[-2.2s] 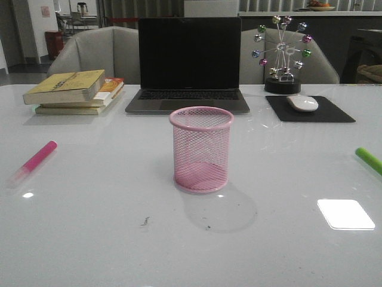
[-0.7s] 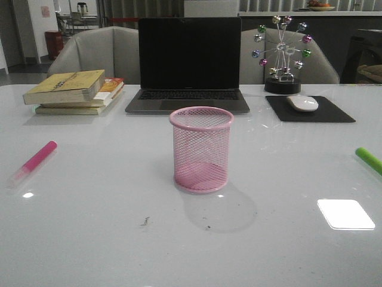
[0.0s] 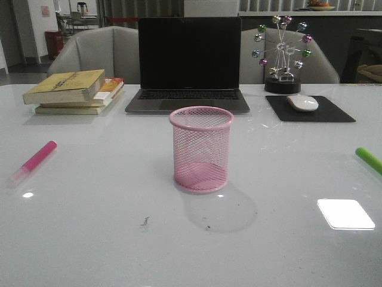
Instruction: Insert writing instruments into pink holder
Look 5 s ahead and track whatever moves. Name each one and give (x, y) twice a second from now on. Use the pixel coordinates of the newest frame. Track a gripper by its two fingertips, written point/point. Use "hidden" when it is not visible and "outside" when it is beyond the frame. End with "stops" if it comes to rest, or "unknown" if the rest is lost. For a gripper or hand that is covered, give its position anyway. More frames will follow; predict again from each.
green highlighter pen: (376, 165) (376, 165) (376, 165) (376, 165) (377, 165) (377, 165) (378, 167) (306, 126) (233, 83) (200, 101) (196, 131)
robot's right gripper: outside outside outside (366, 161)/outside (366, 167)/outside (363, 168)/outside (368, 171)/outside (330, 80)/(348, 80) (204, 10)/(223, 12) (183, 85)/(200, 83) (186, 23)/(216, 24)

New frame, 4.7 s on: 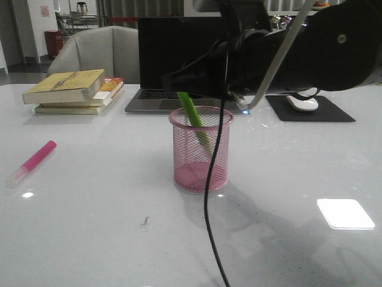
green highlighter pen: (197, 124) (195, 136) stops
pink highlighter pen: (33, 163) (33, 163) (33, 163) (33, 163) (33, 163) (33, 163) (33, 163) (32, 164) (27, 165) (29, 143) (69, 20)
robot's left gripper: outside outside outside outside outside outside (3, 129)/(34, 130) (29, 152)/(54, 154) (32, 159)/(46, 160) (35, 149)/(46, 149) outside
robot's right gripper: (179, 84)/(204, 82) outside outside outside outside stops

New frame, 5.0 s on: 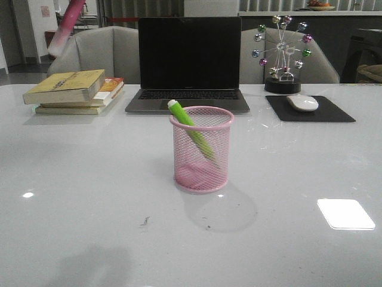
pink highlighter pen: (70, 17) (158, 26) (206, 66) (211, 109) (210, 133) (209, 138) stops
robot's left gripper: outside outside (223, 23)/(238, 25) (220, 64)/(238, 65) (223, 46)/(251, 49) (168, 31)/(189, 38) outside/(6, 33) outside outside outside outside

